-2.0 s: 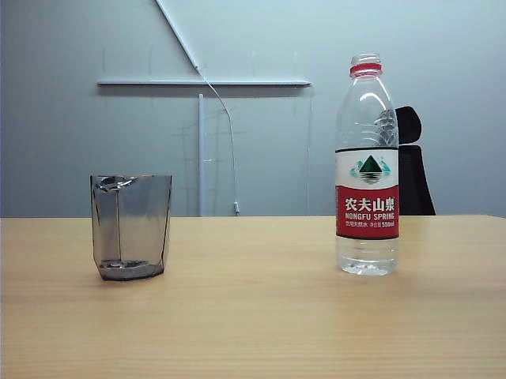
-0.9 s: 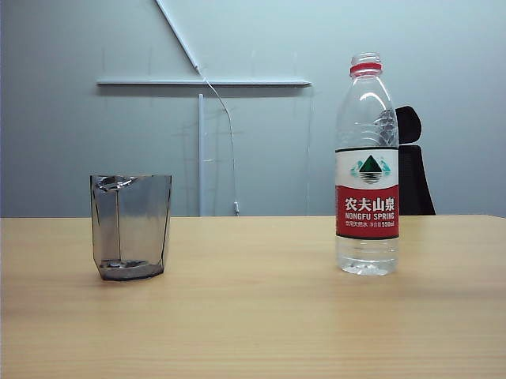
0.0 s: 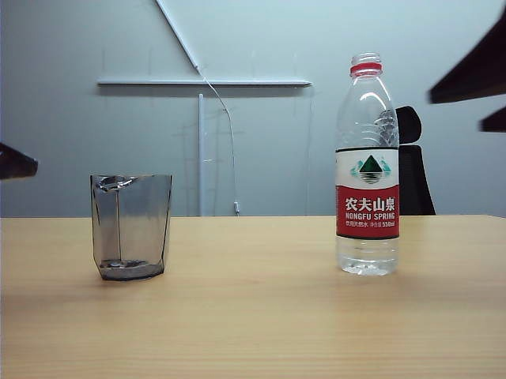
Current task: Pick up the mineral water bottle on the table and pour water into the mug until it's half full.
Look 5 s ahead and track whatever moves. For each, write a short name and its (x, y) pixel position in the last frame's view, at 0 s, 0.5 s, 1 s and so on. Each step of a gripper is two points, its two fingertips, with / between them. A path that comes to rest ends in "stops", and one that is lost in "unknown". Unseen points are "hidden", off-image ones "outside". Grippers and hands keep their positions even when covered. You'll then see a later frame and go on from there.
clear water bottle with red label: (367, 166) (367, 166) (367, 166) (361, 164) (310, 145) (267, 143) (228, 151) (236, 156) (240, 169) (244, 159) (243, 148)
robot's left gripper: (34, 169)/(34, 169) (32, 155)/(32, 155) (32, 155)/(32, 155) (32, 155)/(32, 155) (10, 146)/(10, 146) outside stops
robot's right gripper: (428, 95)/(483, 125) (356, 159)/(417, 168) (335, 184)/(392, 190) (339, 183)/(373, 186) (309, 150)/(337, 153) (233, 156)/(255, 145) (217, 180)/(229, 156) (245, 179)/(250, 151) (250, 193)/(252, 169) (255, 177)/(253, 152) (255, 166)/(252, 147)

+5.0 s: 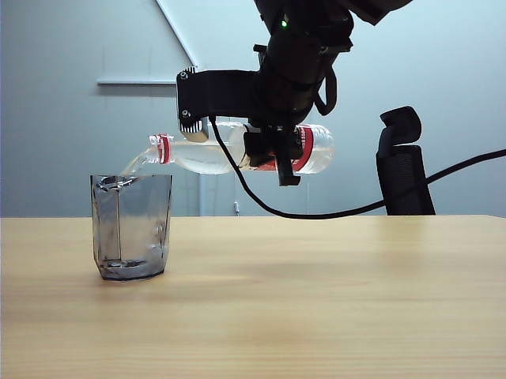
clear water bottle with red label: (243, 148) (242, 145) (240, 138) (242, 138) (239, 137) (237, 135) (248, 104) (335, 144) (365, 158) (367, 163) (368, 167)
robot's right gripper: (255, 166)/(252, 147) (255, 164)/(251, 145) (252, 154)/(248, 135) (255, 154)/(250, 135) (258, 167)/(257, 148) (239, 155)/(250, 141) (243, 123)/(262, 122) (328, 161)/(349, 164) (351, 168)/(374, 171) (344, 177)/(374, 181) (332, 181)/(386, 187)

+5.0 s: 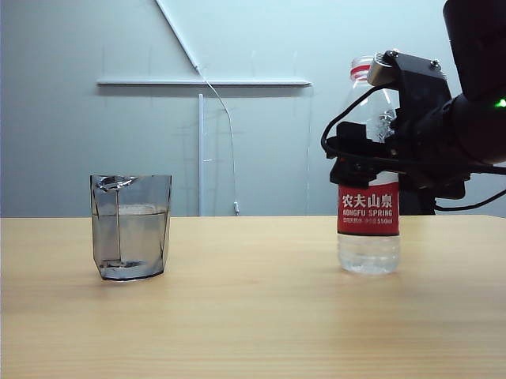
robot's right gripper: (332, 181)/(386, 187) (352, 177)/(419, 190) (346, 150)/(414, 174) (333, 108)/(346, 116) (335, 109)/(336, 110) (335, 110)/(336, 111) (340, 110)/(341, 110) outside outside outside outside

